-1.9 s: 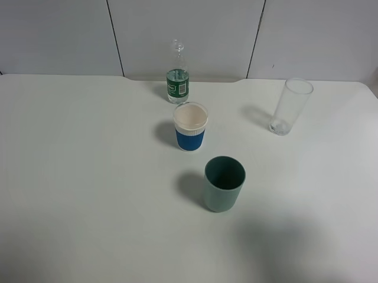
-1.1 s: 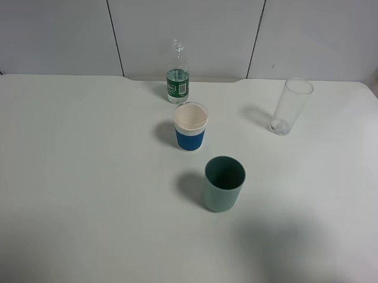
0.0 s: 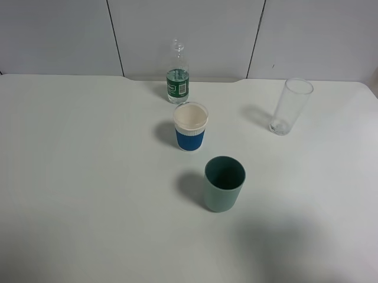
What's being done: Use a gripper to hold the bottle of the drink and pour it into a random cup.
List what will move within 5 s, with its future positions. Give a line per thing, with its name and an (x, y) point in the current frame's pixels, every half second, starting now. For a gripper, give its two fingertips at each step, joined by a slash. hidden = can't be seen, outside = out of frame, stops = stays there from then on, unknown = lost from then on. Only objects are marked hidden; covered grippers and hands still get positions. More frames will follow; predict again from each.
black robot gripper: outside outside outside outside outside (8, 74)/(0, 68) (34, 79)/(16, 71) (65, 85)/(42, 77) (89, 87)/(67, 79) (100, 85)/(77, 77) (109, 83)/(85, 74)

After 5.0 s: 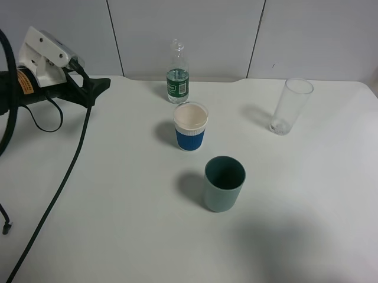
black robot gripper: (110, 82)/(86, 73) (127, 84)/(104, 75) (145, 87)/(121, 76) (158, 88)/(135, 77) (167, 84)/(145, 74) (181, 81)/(158, 70) (189, 79)/(166, 68) (195, 76)/(172, 66) (198, 77)/(175, 66) (202, 77)/(178, 67) (200, 76)/(181, 68)

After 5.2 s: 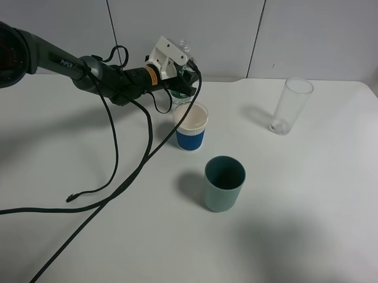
clear plastic bottle with green label: (182, 75) (179, 72) (169, 58) (151, 59) (133, 72) (132, 77) (134, 80) (136, 83) (141, 86) stops
black robot gripper: (197, 75)/(181, 68) (195, 71)/(178, 64) (187, 61)/(168, 53) (171, 63)/(150, 54) (153, 78)/(133, 66) (148, 87)/(131, 69) (146, 92)/(135, 71) (145, 96)/(139, 73) (149, 98)/(147, 73) (149, 96)/(150, 70) (150, 96)/(153, 71)

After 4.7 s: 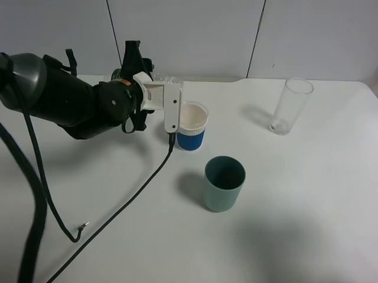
clear plastic bottle with green label: (141, 81) (144, 86) (146, 87) (144, 86) (146, 87) (148, 87) (150, 86) (150, 84) stops
black robot gripper: (148, 94)/(149, 68) (151, 98)/(156, 73) (152, 98)/(158, 74) (151, 97)/(157, 73) (152, 98)/(159, 74) (154, 99)/(162, 75) (156, 99)/(165, 75) (157, 97)/(167, 74) stops

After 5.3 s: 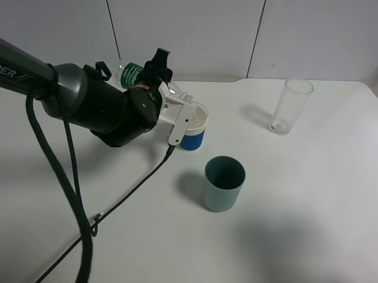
clear plastic bottle with green label: (150, 81) (150, 80) (150, 80) (150, 80) (149, 80) (149, 78) (149, 78) (150, 77) (150, 76) (148, 75) (149, 73)

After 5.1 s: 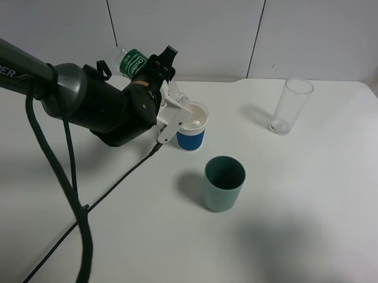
clear plastic bottle with green label: (149, 73) (148, 72) (148, 70) (149, 69) (152, 65) (155, 61) (157, 56) (159, 51) (146, 46) (122, 56) (111, 69)
black robot gripper: (153, 88)/(172, 70) (153, 87)/(172, 69) (152, 86)/(172, 69) (154, 83)/(171, 64) (157, 78)/(168, 55) (161, 72)/(166, 46) (168, 63)/(162, 42) (176, 53)/(157, 40) (169, 44)/(142, 36) (144, 51)/(117, 45) (131, 62)/(105, 57)

